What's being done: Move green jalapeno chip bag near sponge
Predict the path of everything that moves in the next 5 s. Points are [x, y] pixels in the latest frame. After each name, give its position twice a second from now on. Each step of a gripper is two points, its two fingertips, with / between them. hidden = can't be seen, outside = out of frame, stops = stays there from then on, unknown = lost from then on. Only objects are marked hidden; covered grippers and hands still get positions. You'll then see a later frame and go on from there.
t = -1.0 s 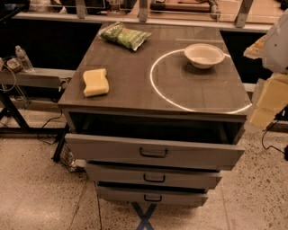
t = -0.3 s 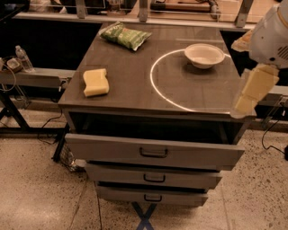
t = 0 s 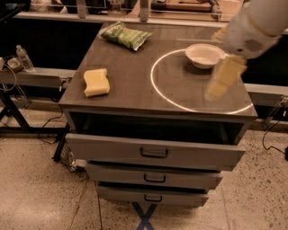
green jalapeno chip bag: [125, 36] [125, 36] [125, 36] [125, 36] [125, 36] [125, 36] [125, 36] [125, 36] [125, 36] [122, 35] [118, 34]
robot gripper: [209, 98]/[213, 38] [177, 82]/[187, 28] [168, 80]/[181, 31] [148, 74]/[163, 32] [134, 68]/[149, 31] [128, 60]/[141, 27] [123, 48]/[135, 23] [122, 44]/[133, 21] [118, 44]/[129, 22] [119, 42]/[127, 26] [120, 40]/[125, 30]

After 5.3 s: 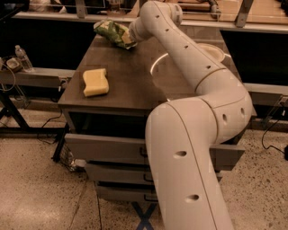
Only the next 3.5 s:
green jalapeno chip bag: [116, 34] [117, 36] [119, 39] [120, 54] [118, 61] stops
robot gripper: [121, 39]/[124, 33] [124, 40]/[127, 34] [127, 41]/[130, 36] [128, 56]/[131, 50] [127, 66]/[130, 60] [124, 76]/[131, 58] [129, 77]/[144, 37] [152, 51]/[169, 17]

